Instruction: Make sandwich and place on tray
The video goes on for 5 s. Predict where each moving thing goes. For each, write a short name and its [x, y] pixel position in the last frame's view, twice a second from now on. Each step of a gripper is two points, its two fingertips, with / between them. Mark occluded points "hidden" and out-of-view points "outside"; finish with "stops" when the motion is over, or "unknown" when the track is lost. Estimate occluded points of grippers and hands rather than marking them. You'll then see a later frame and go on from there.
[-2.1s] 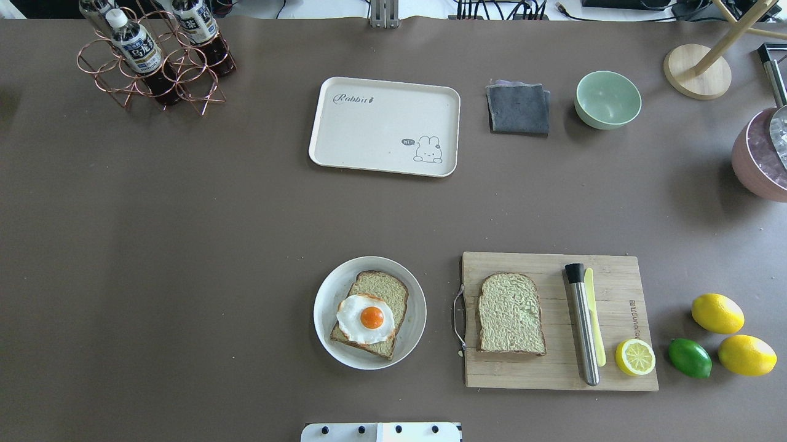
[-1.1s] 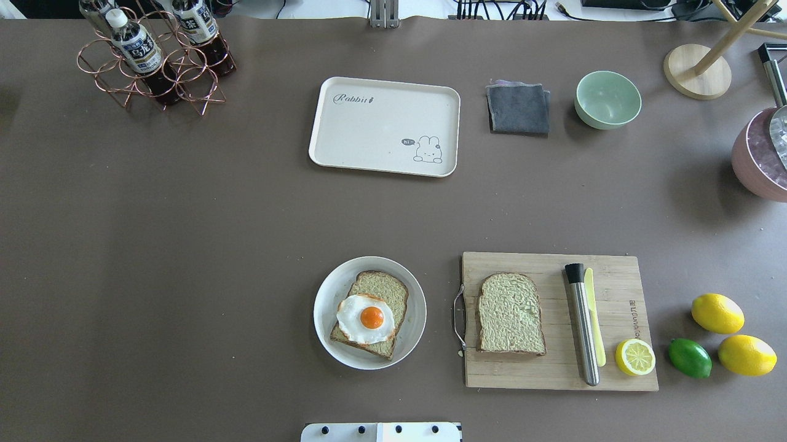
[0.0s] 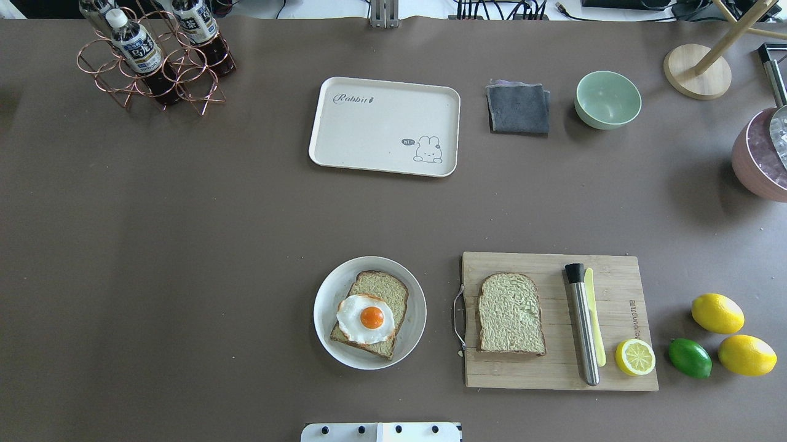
robot's left gripper: outside outside outside outside outside outside outside outside/[27, 123] [88, 146]/[134, 142] [208, 179]/[253, 171] [249, 197]/[295, 189]
robot's right gripper: outside outside outside outside outside [755, 102]/outside [674, 99]/[718, 88] [590, 129]/[638, 125] [540, 191]/[588, 193] [543, 255]/[587, 258] [543, 311]/[588, 316]

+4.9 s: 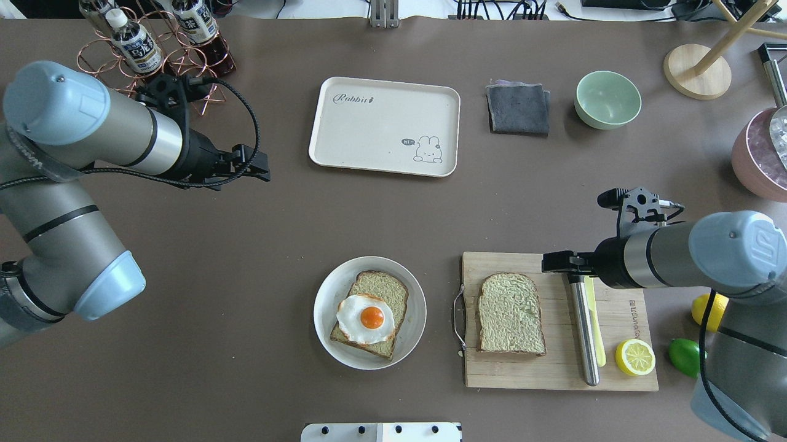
plain bread slice: [510, 314] [510, 314] [509, 314] [508, 313] [510, 312] [497, 311] [477, 303] [419, 291] [384, 302] [374, 312] [373, 312]
robot's left gripper: [242, 193]/[288, 185] [259, 202]/[304, 196] stops
robot's right gripper: [546, 297]/[590, 302] [536, 332]/[579, 335] [523, 340]/[552, 341] [518, 338]/[544, 339] [526, 338]/[538, 339] [523, 334]/[528, 335] [498, 319]/[502, 320] [433, 308]/[436, 309] [400, 326]/[403, 327] [395, 336]/[397, 337] [392, 338]/[395, 339]

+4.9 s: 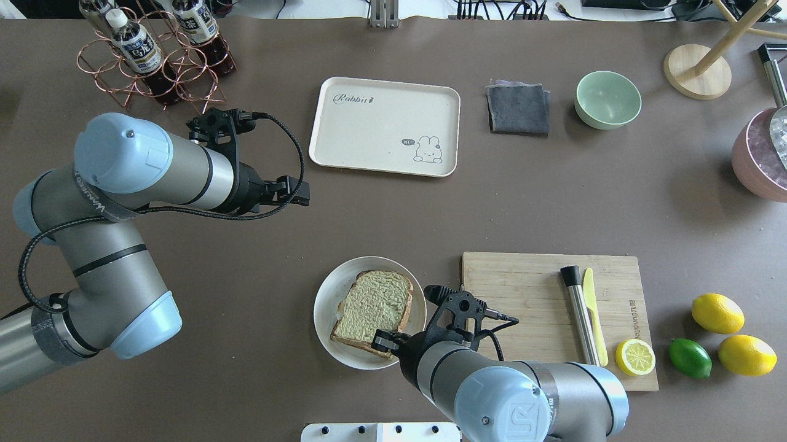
plain bread slice: [373, 312] [373, 312] [374, 311] [374, 311] [374, 312] [374, 313] [374, 313] [374, 313] [378, 307] [381, 295] [377, 235]
white round plate: [370, 312] [370, 312] [370, 312] [370, 312] [370, 312] [370, 312] [370, 312] [370, 312] [373, 305] [373, 294] [369, 235]
plain bread slice: [370, 314] [370, 314] [370, 314] [370, 314] [370, 314] [370, 314] [370, 314] [370, 314] [373, 308] [374, 297] [369, 239]
fried egg: hidden hidden hidden hidden hidden hidden hidden hidden [371, 306] [370, 299] [366, 239]
robot's left gripper: [260, 206]/[305, 200] [260, 206]/[305, 200] [260, 206]/[305, 200] [262, 213]/[307, 207] [276, 248]/[321, 242] [288, 288]/[331, 285] [303, 297]/[329, 296] [315, 309]/[328, 309] [324, 311]/[325, 311] [314, 267]/[316, 267] [321, 184]/[323, 184]
robot's right gripper: [392, 337]/[395, 338] [392, 340]/[396, 341] [384, 318]/[419, 325] [437, 229]/[484, 236] [561, 142]/[610, 138] [691, 102]/[737, 89] [749, 96]/outside [753, 96]/outside [755, 97]/outside [759, 104]/outside [761, 106]/outside

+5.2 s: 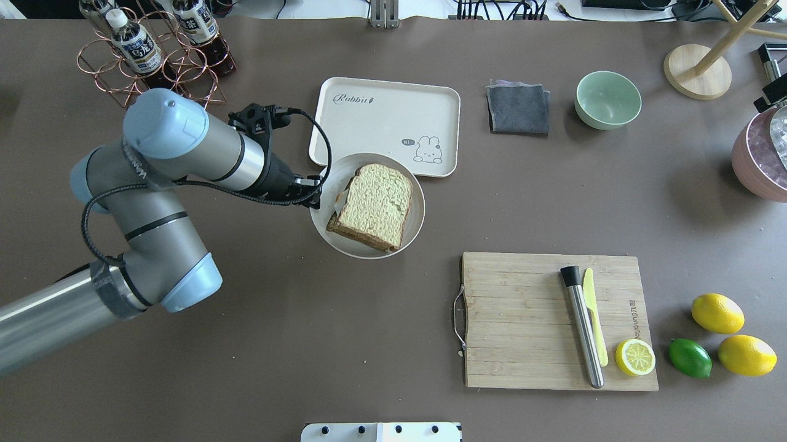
plain bread slice: [375, 206] [388, 154] [402, 116] [407, 118] stops
white round plate: [368, 206] [380, 155] [393, 115] [397, 118] [399, 123] stops
plain bread slice: [368, 210] [381, 159] [395, 121] [400, 123] stops
fried egg: [364, 210] [377, 157] [392, 120] [396, 121] [400, 124] stops
robot's left gripper: [329, 157]/[330, 157] [334, 112]/[335, 111] [346, 111]/[348, 111] [342, 109]/[362, 106] [285, 97]/[329, 88] [166, 105]/[217, 97] outside/[20, 111] outside outside outside outside
robot's right gripper: [761, 106]/outside [762, 107]/outside [765, 114]/outside [766, 115]/outside [784, 138]/outside outside outside outside stops

